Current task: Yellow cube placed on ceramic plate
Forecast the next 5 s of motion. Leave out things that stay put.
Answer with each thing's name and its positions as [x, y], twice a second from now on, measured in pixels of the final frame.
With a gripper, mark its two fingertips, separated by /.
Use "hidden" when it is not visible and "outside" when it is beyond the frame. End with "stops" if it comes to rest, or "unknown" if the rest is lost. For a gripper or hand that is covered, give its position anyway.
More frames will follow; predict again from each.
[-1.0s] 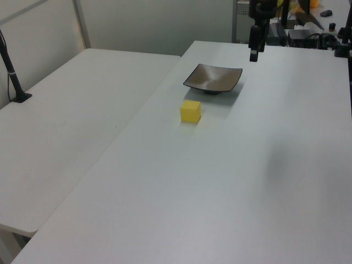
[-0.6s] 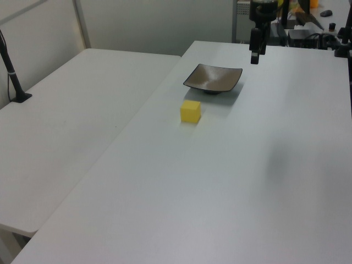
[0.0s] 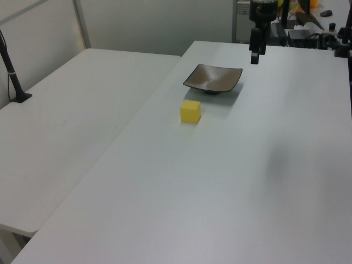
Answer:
gripper: [262, 55]/[255, 64] [253, 51]/[245, 59] [235, 59]/[227, 67] [219, 65]/[211, 74] [205, 67]/[195, 76] [192, 78]/[183, 87] [189, 87]/[178, 96] [191, 94]/[181, 104] [195, 102]/[186, 114] [194, 106]/[186, 116] [192, 108]/[186, 115]

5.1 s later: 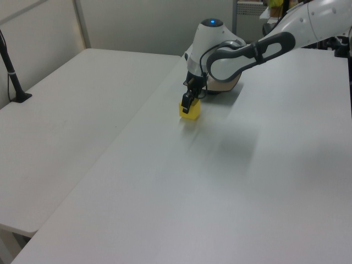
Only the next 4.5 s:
yellow cube: [190, 108] [190, 81] [201, 63] [207, 61] [213, 61] [213, 64] [213, 74] [213, 77] stops
gripper: [191, 106]/[186, 113] [192, 79]/[186, 85] [202, 61]/[196, 66] [210, 55]/[206, 61] [214, 59]/[210, 65] [214, 62]/[210, 68] [214, 71]/[210, 78] [214, 74]/[211, 80] [215, 67]/[210, 77] [229, 38]/[221, 46]

